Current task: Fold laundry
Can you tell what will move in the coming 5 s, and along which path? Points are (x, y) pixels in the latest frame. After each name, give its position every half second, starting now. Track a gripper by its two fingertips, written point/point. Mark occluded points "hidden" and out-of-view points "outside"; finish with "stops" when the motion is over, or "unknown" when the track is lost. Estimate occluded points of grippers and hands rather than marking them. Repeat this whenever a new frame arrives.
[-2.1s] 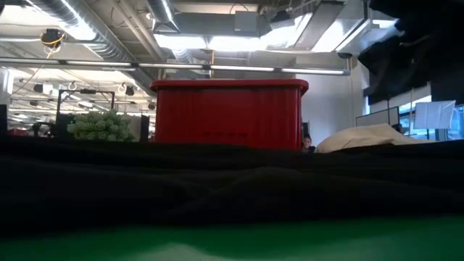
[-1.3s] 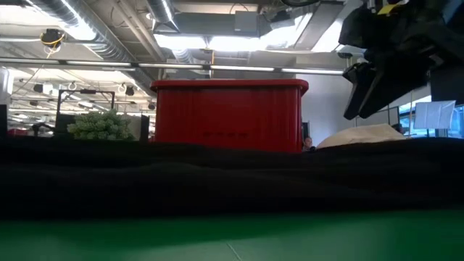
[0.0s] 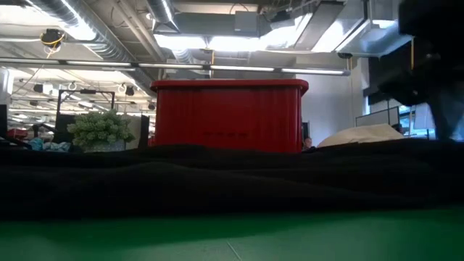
black garment: (232, 181) (231, 187) (229, 191) (229, 191) (229, 192) (228, 196) (226, 199) stops
left gripper: outside outside outside outside outside outside (30, 177)/(39, 175) (105, 174)/(116, 173) (128, 130)/(138, 128) (131, 59)/(138, 58) (126, 69)/(149, 66)
right gripper: (442, 144)/(450, 143) outside outside outside (366, 115)/(372, 115) (338, 133)/(343, 134) (309, 152)/(315, 153) (267, 85)/(272, 88) (263, 85)/(268, 88) (292, 109)/(296, 112) (297, 118)/(302, 121)

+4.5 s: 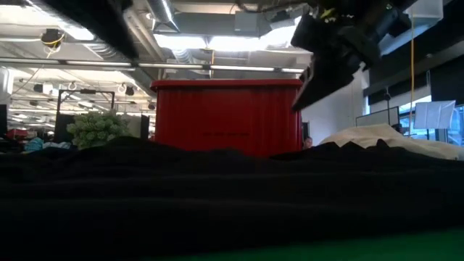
left gripper: (131, 59)/(138, 58) (126, 69)/(149, 66) (120, 78)/(159, 75) (120, 91)/(166, 94) (132, 103)/(167, 108) (148, 113)/(169, 113) (162, 117)/(171, 114) (170, 99)/(177, 94) (177, 80)/(184, 75) (184, 72)/(191, 67) (192, 71)/(198, 66)
right gripper: (292, 109)/(296, 112) (297, 118)/(302, 121) (302, 128)/(308, 130) (304, 148)/(316, 150) (304, 151)/(317, 152) (303, 136)/(311, 138) (303, 125)/(307, 127) (308, 129)/(312, 132) (312, 134)/(316, 137) (311, 141)/(315, 144) (305, 151)/(310, 152)

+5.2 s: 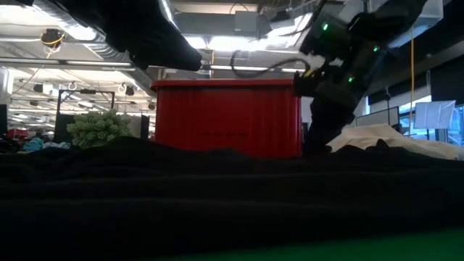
left gripper: (195, 70)/(201, 65) (194, 72)/(200, 67) (192, 72)/(198, 67) (191, 71)/(197, 66) (192, 70)/(197, 65) (192, 71)/(197, 66) (191, 73)/(197, 67) (193, 75)/(199, 70) (179, 84)/(187, 80) (142, 110)/(153, 106) (97, 144)/(112, 140)
right gripper: (303, 154)/(308, 156) (295, 156)/(302, 157) (285, 137)/(292, 139) (285, 127)/(291, 129) (300, 123)/(308, 126) (365, 138)/(374, 139) outside (321, 130)/(336, 129) (308, 146)/(324, 146) (298, 157)/(313, 158) (296, 157)/(309, 159)

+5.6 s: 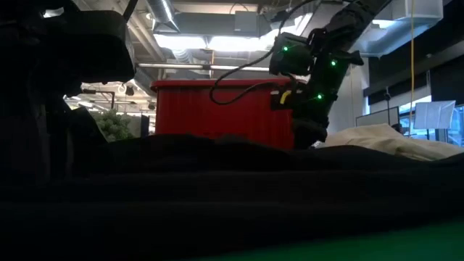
left gripper: (42, 185)/(62, 181) (42, 185)/(62, 181) (42, 185)/(62, 181) (40, 184)/(59, 181) (38, 184)/(58, 181) (32, 184)/(52, 181) (35, 182)/(55, 179) (41, 180)/(59, 177) (102, 102)/(141, 96) (120, 144)/(129, 141) (116, 146)/(125, 144)
right gripper: (294, 158)/(303, 159) (284, 160)/(293, 161) (276, 161)/(286, 162) (265, 148)/(274, 149) (265, 157)/(275, 158) (265, 150)/(274, 151) (313, 145)/(321, 146) (373, 142)/(381, 144) (376, 136)/(399, 137) (397, 148)/(440, 149) (396, 162)/(420, 163)

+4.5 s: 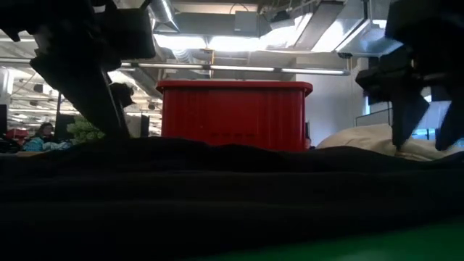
left gripper: (120, 144)/(129, 141) (116, 146)/(125, 144) (113, 148)/(121, 146) (109, 127)/(117, 125) (57, 129)/(75, 133) (11, 155)/(29, 152) (5, 159)/(18, 156) (4, 157)/(14, 154) (3, 154)/(10, 151) (1, 146)/(10, 143) (3, 139)/(16, 135)
right gripper: (397, 148)/(440, 149) (396, 162)/(420, 163) (368, 144)/(378, 145) (315, 106)/(323, 108) (300, 100)/(308, 102) (302, 101)/(309, 103) (301, 101)/(308, 103) (300, 101)/(307, 103) (299, 100)/(306, 102) (298, 99)/(305, 102) (295, 98)/(302, 100)

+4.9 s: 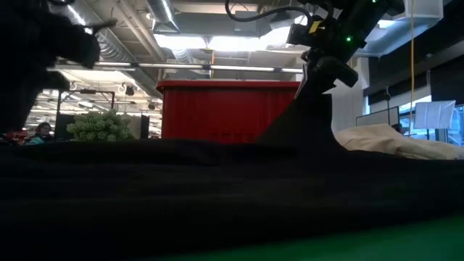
black garment: (225, 193) (225, 193) (224, 190) (218, 174) (218, 170) (221, 175) (221, 175) (221, 175) (222, 176) (224, 181) (227, 187)
left gripper: (1, 135)/(14, 130) (7, 158)/(23, 154) (2, 144)/(9, 140) outside outside outside outside (36, 128)/(42, 126) (36, 151)/(47, 149) (36, 169)/(49, 167) (62, 167)/(74, 165)
right gripper: (295, 98)/(302, 100) (295, 98)/(302, 100) (294, 96)/(301, 98) (291, 104)/(299, 106) (285, 139)/(293, 141) (279, 147)/(287, 147) (275, 128)/(281, 126) (271, 131)/(277, 132) (325, 154)/(334, 154) (349, 164)/(360, 164) (330, 161)/(340, 162)

